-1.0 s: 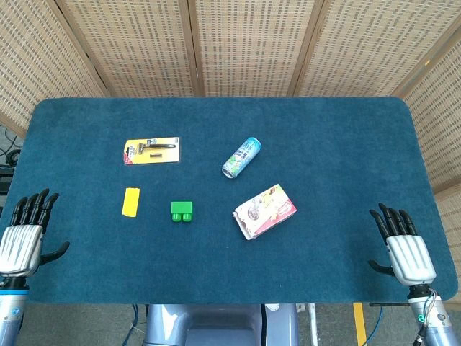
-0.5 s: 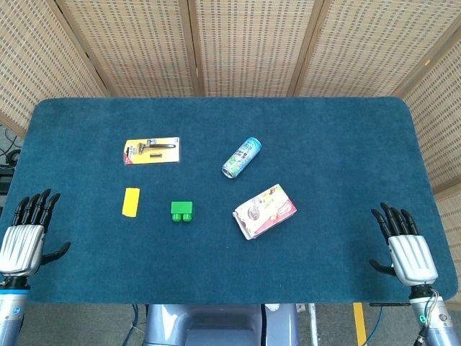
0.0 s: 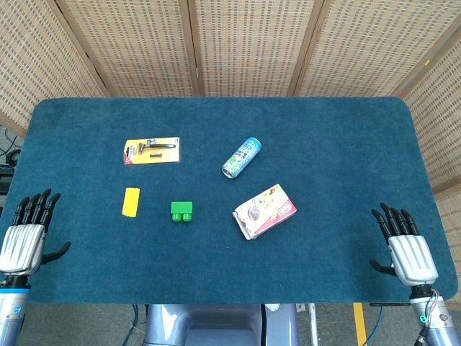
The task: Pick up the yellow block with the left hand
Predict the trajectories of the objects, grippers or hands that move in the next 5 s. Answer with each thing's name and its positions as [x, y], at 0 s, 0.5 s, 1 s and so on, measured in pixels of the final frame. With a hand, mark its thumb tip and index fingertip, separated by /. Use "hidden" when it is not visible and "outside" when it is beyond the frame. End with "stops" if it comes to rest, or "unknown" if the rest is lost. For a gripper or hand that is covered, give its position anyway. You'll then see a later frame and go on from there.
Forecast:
left robot hand: [70, 243]/[60, 194] [76, 240]/[71, 192] [92, 226]/[95, 181] [107, 219]/[114, 178] [114, 216]/[123, 178] [117, 215]/[128, 177] [123, 215]/[133, 179] [125, 213]/[135, 177] [125, 201]/[134, 170] [126, 201]/[133, 174] [124, 209]/[130, 190]
right robot hand: [370, 260]/[372, 210] [370, 259]/[373, 209] [372, 259]/[375, 208] [373, 258]/[377, 207] [375, 257]/[380, 206] [375, 257]/[381, 205] stops

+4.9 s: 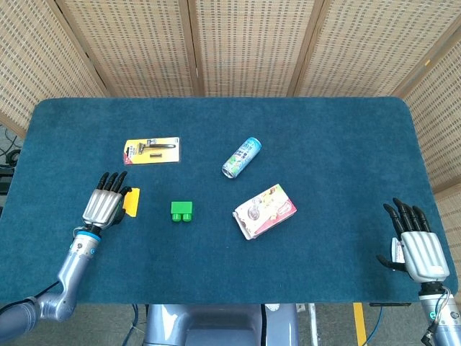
yellow tape strip: [131, 202] [131, 202] [131, 202] [131, 202] [131, 202] [131, 202] [131, 202] [132, 201] [132, 200] [132, 196] [130, 189]
left robot hand: [125, 209]/[131, 190] [122, 210]/[128, 194] [125, 210]/[129, 196] [125, 210]/[130, 197] [124, 211]/[129, 198] [126, 212]/[131, 198] [125, 210]/[130, 197] [126, 209]/[130, 197] [125, 207]/[129, 197] [123, 202]/[127, 193] [121, 188]/[125, 181]

